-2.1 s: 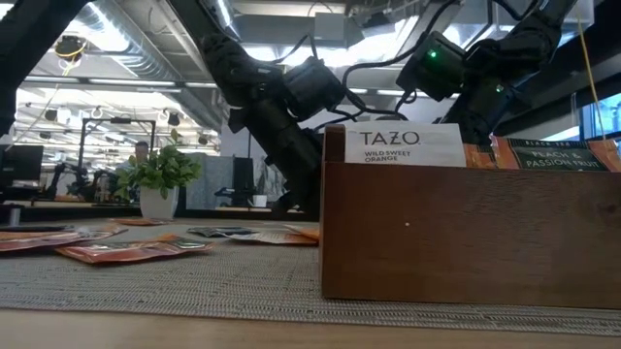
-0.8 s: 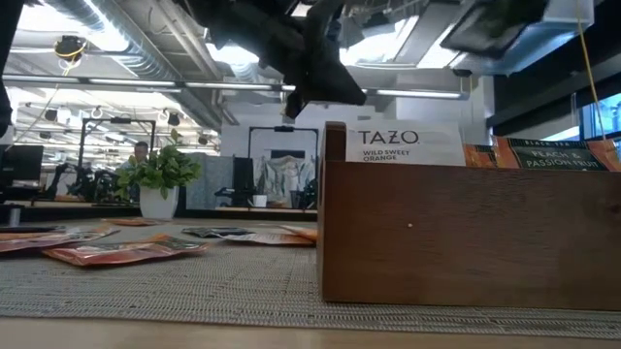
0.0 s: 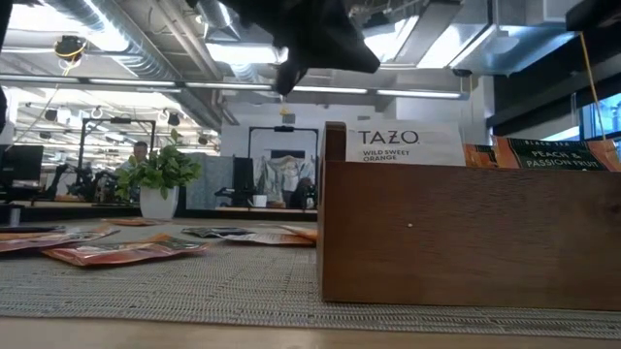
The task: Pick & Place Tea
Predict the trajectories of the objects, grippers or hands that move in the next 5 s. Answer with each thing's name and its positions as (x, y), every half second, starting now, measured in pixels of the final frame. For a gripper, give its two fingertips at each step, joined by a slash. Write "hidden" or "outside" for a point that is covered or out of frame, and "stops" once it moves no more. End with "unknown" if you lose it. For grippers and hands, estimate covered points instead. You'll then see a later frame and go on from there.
peach and passion fruit tea packet: (565, 201) (565, 201) (565, 201) (565, 201) (565, 201) (565, 201) (561, 201) (557, 201) (548, 202) stops
robot's right gripper: outside outside outside outside outside outside outside outside outside (606, 150)/(574, 151) (557, 53)/(534, 64)

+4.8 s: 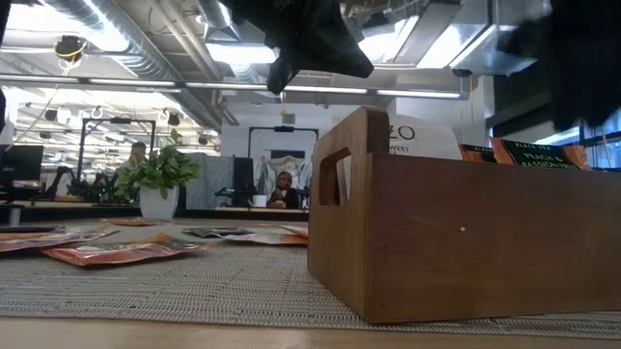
peach and passion fruit tea packet: (548, 202) (548, 202) (548, 202) (547, 202) (543, 204) (539, 205) stops
robot's left gripper: (370, 72)/(370, 71) (348, 36)/(348, 35) (245, 103)/(246, 103) (303, 192)/(304, 192) (321, 200)/(321, 200) (311, 168)/(311, 167) (282, 102)/(282, 102) (257, 128)/(258, 128) (274, 165)/(274, 165) (289, 169)/(289, 169) (287, 172)/(292, 164)
robot's right gripper: (593, 118)/(564, 123) (594, 79)/(572, 83) outside outside outside outside outside (515, 1)/(503, 27) (420, 84)/(417, 97) (345, 111)/(346, 122) (337, 176)/(335, 187)

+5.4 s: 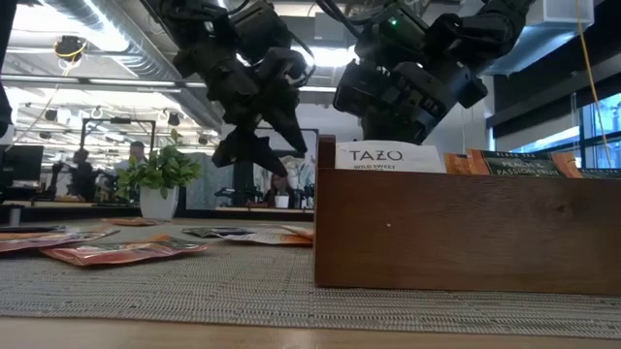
white and orange Tazo tea packet: (303, 232) (303, 232) (301, 232) (295, 232) (294, 232) (294, 231) (294, 225) (297, 220) (303, 208) (340, 91) (371, 65)
peach and passion fruit tea packet: (536, 207) (536, 207) (535, 206) (532, 201) (540, 197) (544, 193) stops
robot's left gripper: (287, 174)/(304, 151) (279, 177)/(301, 154) (266, 211)/(292, 192) (262, 236)/(289, 216) (263, 235)/(290, 212) (267, 230)/(292, 207) (279, 220)/(293, 207) (285, 215)/(286, 213) (291, 199)/(292, 199) (324, 88)/(324, 87) outside
robot's right gripper: (337, 179)/(333, 188) (342, 180)/(336, 187) (348, 213)/(339, 220) (349, 234)/(339, 240) (349, 236)/(340, 241) (345, 234)/(336, 239) (344, 233)/(335, 238) (344, 233)/(335, 238) (350, 193)/(343, 201) (416, 116)/(412, 127) (435, 101)/(431, 112)

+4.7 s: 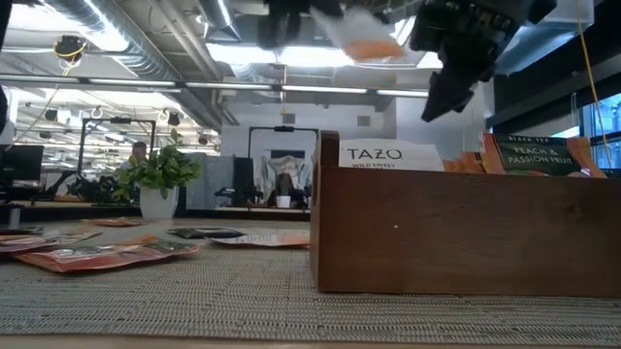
white and orange Tazo tea packet: (357, 34) (380, 85) (397, 128) (391, 139) (392, 177) (392, 206) stops
peach and passion fruit tea packet: (545, 192) (545, 192) (545, 192) (545, 192) (545, 192) (545, 192) (545, 192) (545, 192) (545, 192) (545, 192) (555, 183)
robot's left gripper: (338, 22)/(339, 22) (370, 18)/(370, 18) (367, 86)/(367, 86) (363, 99)/(363, 99) (362, 101)/(363, 99) (356, 93)/(360, 80) (315, 25)/(319, 12) (268, 37)/(273, 21) (245, 124)/(253, 110) (225, 170)/(251, 139) (221, 173)/(248, 143)
robot's right gripper: (428, 102)/(425, 112) (441, 108)/(436, 119) (453, 138)/(446, 148) (450, 140)/(443, 150) (450, 141)/(443, 150) (450, 140)/(443, 150) (436, 131)/(429, 141) (398, 100)/(392, 112) (334, 67)/(329, 80) (312, 173)/(308, 179) (304, 213)/(299, 218)

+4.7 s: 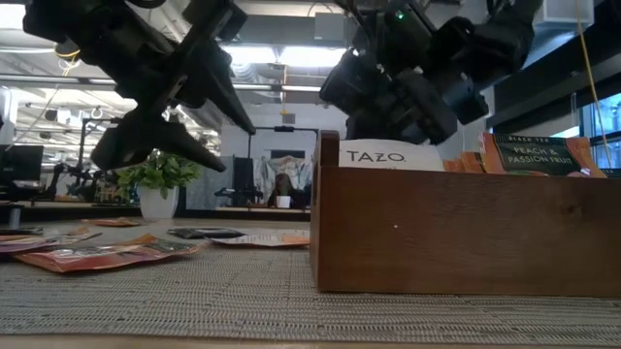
white and orange Tazo tea packet: (264, 239) (266, 233) (267, 227) (271, 216) (276, 203) (320, 144) (390, 55) (423, 33) (402, 105) (395, 128) (392, 131)
peach and passion fruit tea packet: (545, 192) (561, 177) (577, 163) stops
robot's left gripper: (226, 168)/(253, 135) (218, 174)/(245, 144) (194, 234)/(231, 207) (229, 231)/(253, 209) (247, 212)/(247, 212) (327, 42)/(327, 42) outside (394, 16)/(394, 16) (385, 76)/(385, 75) (379, 87)/(379, 87) (380, 94)/(380, 94)
robot's right gripper: (305, 184)/(299, 191) (305, 224)/(299, 228) (307, 228)/(302, 232) (309, 231)/(304, 234) (311, 180)/(304, 189) (417, 29)/(401, 49) (513, 36)/(490, 60) (560, 58)/(534, 79) (554, 59)/(530, 80) stops

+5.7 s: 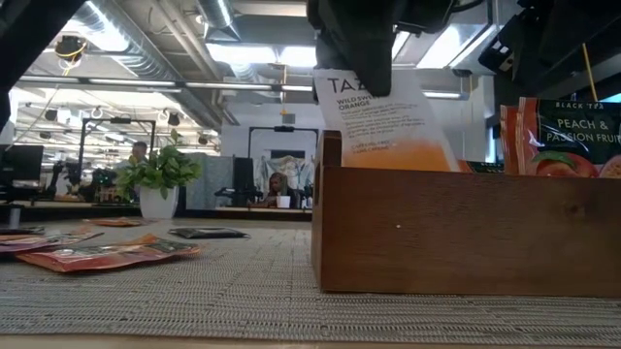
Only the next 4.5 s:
white and orange Tazo tea packet: (388, 135) (398, 170) (407, 198) stops
peach and passion fruit tea packet: (580, 162) (580, 162) (580, 162) (580, 162) (580, 162) (553, 187) (536, 205) stops
robot's left gripper: (372, 95)/(372, 94) (367, 100)/(375, 75) outside outside outside outside outside outside outside (246, 46)/(248, 29)
robot's right gripper: (545, 50)/(522, 71) (544, 44)/(521, 67) outside outside outside (558, 114)/(532, 128) outside outside outside (299, 12)/(300, 23)

